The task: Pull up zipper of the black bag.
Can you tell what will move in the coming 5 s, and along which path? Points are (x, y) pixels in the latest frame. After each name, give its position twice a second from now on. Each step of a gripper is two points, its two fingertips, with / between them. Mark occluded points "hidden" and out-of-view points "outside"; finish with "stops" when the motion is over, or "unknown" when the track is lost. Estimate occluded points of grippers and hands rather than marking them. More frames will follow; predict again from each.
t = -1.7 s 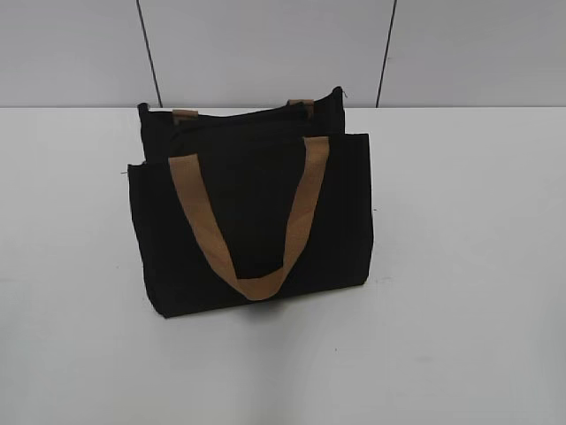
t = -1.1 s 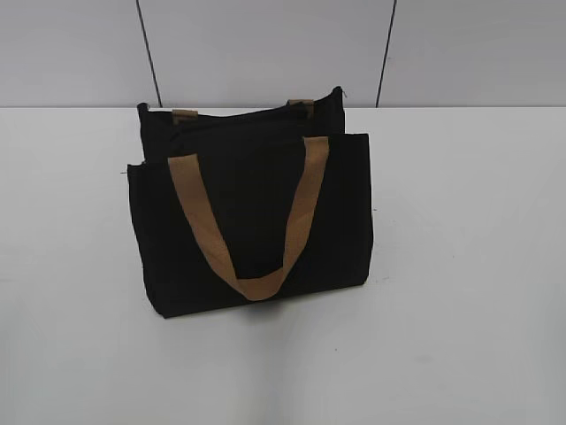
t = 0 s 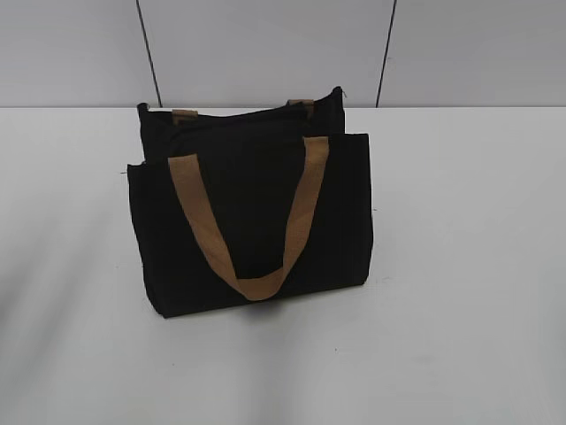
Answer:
robot's left gripper: outside outside/(25, 169) (72, 206)/(116, 218) (112, 233)/(145, 245) (128, 236)/(157, 246) (143, 230)/(167, 240) (143, 225)/(167, 235) (157, 215)/(175, 224) (166, 231)/(174, 235) (151, 235)/(151, 235) (120, 184)/(121, 184)

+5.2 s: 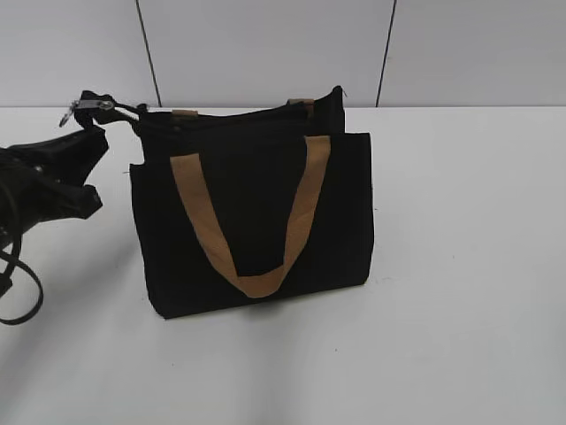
metal zipper pull with ring: (84, 109) (88, 95) (95, 95) (128, 149) (135, 142) (134, 136) stops
robot's left gripper: (98, 142)/(99, 143) (87, 119)/(87, 120) (95, 116)/(95, 117) (102, 118)/(103, 118) (85, 120)/(86, 120) (87, 103)/(88, 104) (89, 105)/(90, 105) (90, 106)/(90, 106) (90, 106)/(90, 106) (91, 106)/(91, 107) (92, 93)/(93, 93)
robot's right gripper: outside outside outside outside outside outside outside (377, 204)/(398, 160) (193, 207)/(216, 167) (139, 155)/(169, 125) (138, 171)/(168, 143)

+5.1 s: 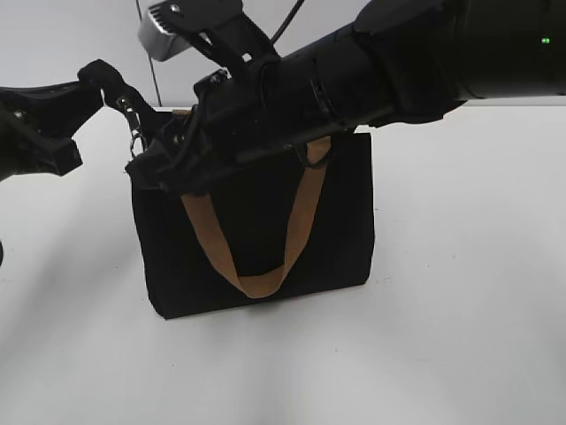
metal zipper pull with ring: (134, 131) (139, 127) (146, 129) (152, 125) (151, 119) (148, 121) (152, 126) (151, 127) (159, 125) (175, 110) (208, 119)
robot's left gripper: (92, 92)/(92, 92) (106, 86)/(107, 86) (111, 85)/(112, 85) (111, 84)/(112, 84) (98, 107)/(99, 107) (83, 144)/(83, 144) (66, 143)/(67, 143) (44, 138)/(44, 138) (43, 145)/(43, 146) stops
robot's right gripper: (137, 171)/(167, 144) (136, 155)/(169, 132) (141, 156)/(166, 141) (156, 146)/(168, 140) (163, 139)/(163, 139) (171, 132)/(171, 132) (170, 137)/(170, 137) (171, 140)/(171, 140) (180, 139)/(180, 139) (200, 115)/(200, 115) (230, 128)/(230, 128)

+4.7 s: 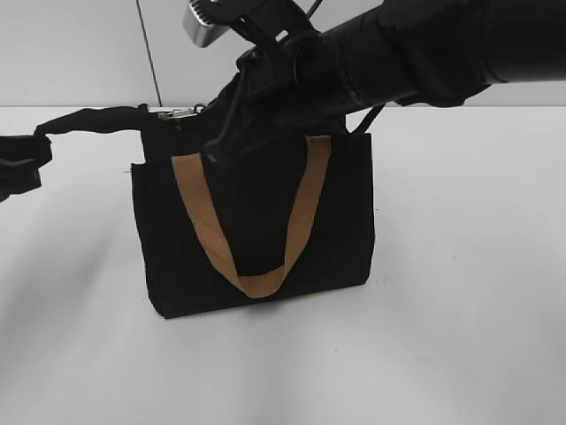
metal zipper pull with ring: (185, 112) (226, 124) (281, 115) (326, 108) (323, 116) (314, 123) stops
robot's left gripper: (43, 147)/(43, 147) (40, 146)/(41, 146) (33, 145)/(34, 145) (33, 146)/(34, 146) (33, 147)/(34, 147) (10, 163)/(49, 162) outside/(13, 182) outside outside stops
robot's right gripper: (210, 119)/(210, 119) (248, 135)/(248, 135) (289, 119)/(289, 119) (348, 118)/(348, 118) (341, 117)/(343, 115) (322, 131)/(356, 110) (369, 158)/(409, 141) (421, 184)/(464, 159) outside outside outside

